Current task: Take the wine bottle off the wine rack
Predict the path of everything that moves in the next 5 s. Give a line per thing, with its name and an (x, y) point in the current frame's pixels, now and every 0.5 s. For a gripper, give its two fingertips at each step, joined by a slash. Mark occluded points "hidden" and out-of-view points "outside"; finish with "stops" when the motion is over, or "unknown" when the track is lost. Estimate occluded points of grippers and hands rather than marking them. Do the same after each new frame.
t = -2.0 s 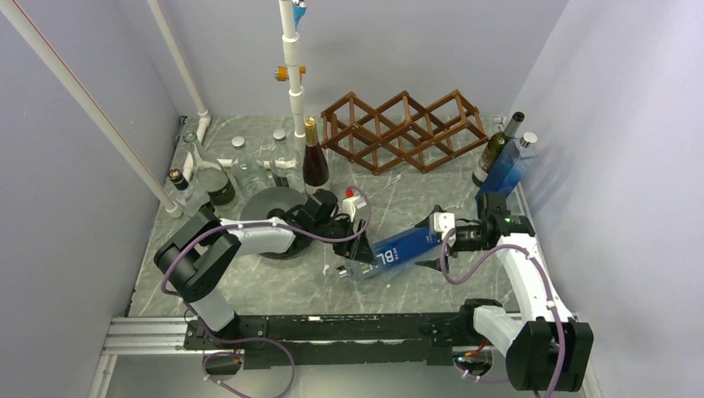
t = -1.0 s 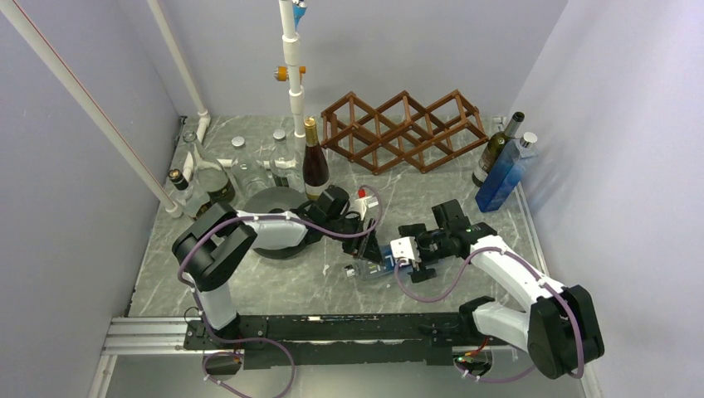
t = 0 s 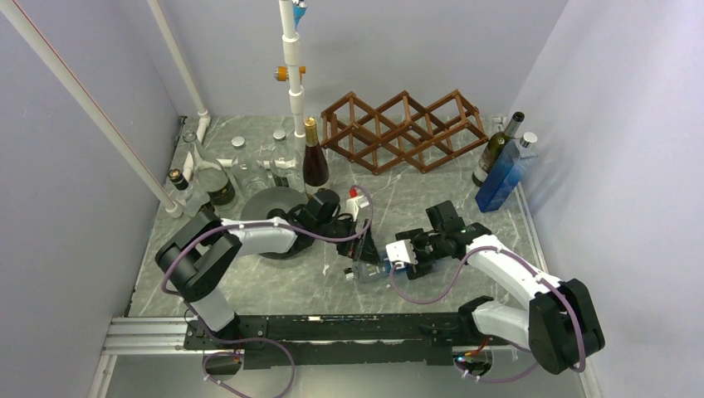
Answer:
blue square glass bottle: (404, 265) (404, 265) (404, 252) (405, 243) (406, 239) (406, 239) (406, 239) (406, 238) (404, 237) (387, 235) (361, 223)
robot's left gripper: (369, 259)/(382, 264) (356, 236)/(371, 246) (329, 224)/(347, 237) (333, 224)/(346, 234) (354, 225)/(372, 230) (362, 216)/(384, 209) (367, 220)/(391, 210) (376, 216)/(391, 210) (378, 214)/(393, 212) (364, 209)/(381, 212) (342, 198)/(361, 205)
robot's right gripper: (406, 268)/(399, 245) (411, 274)/(405, 253) (408, 266)/(405, 245) (404, 255)/(406, 235) (402, 251)/(405, 232) (402, 251)/(405, 232) (401, 251)/(405, 232) (401, 250)/(405, 231) (398, 252)/(402, 222) (408, 249)/(411, 217) (410, 249)/(413, 217)

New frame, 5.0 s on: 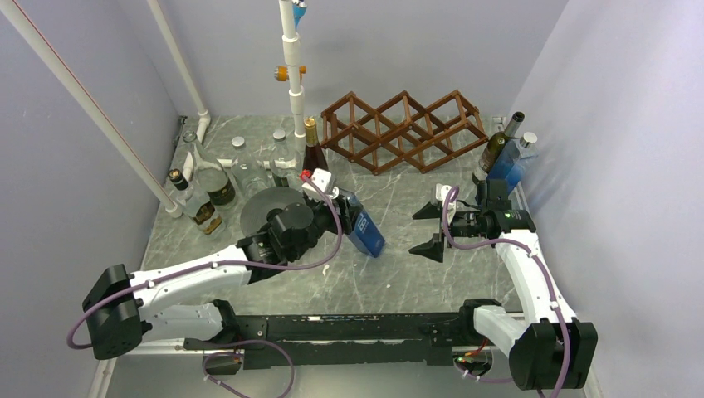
blue square glass bottle: (359, 222) (346, 210) (333, 197) (330, 193) (326, 190) stops
robot's left gripper: (341, 196)/(360, 204) (332, 184)/(352, 193) (328, 170)/(348, 179) (327, 165)/(347, 174) (325, 163)/(345, 173) (325, 163)/(344, 173) (323, 162)/(346, 173) (318, 143)/(350, 156) (308, 134)/(343, 149) (297, 130)/(332, 148) (287, 153)/(320, 173)

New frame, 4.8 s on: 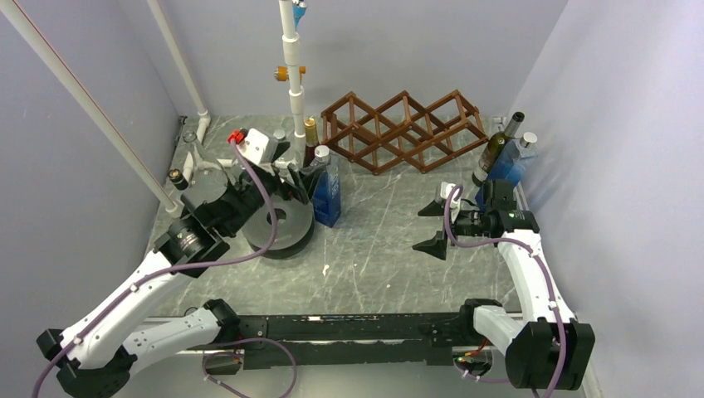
robot's left gripper: (290, 143)/(324, 163) (282, 172)/(313, 192) (281, 201)/(311, 218) (276, 217)/(306, 229) stops
robot's right gripper: (413, 246)/(418, 214) (415, 244)/(421, 212) (418, 238)/(426, 210) (422, 230)/(434, 206) (426, 222)/(441, 200) (430, 216)/(449, 197) (433, 209)/(454, 196) stops

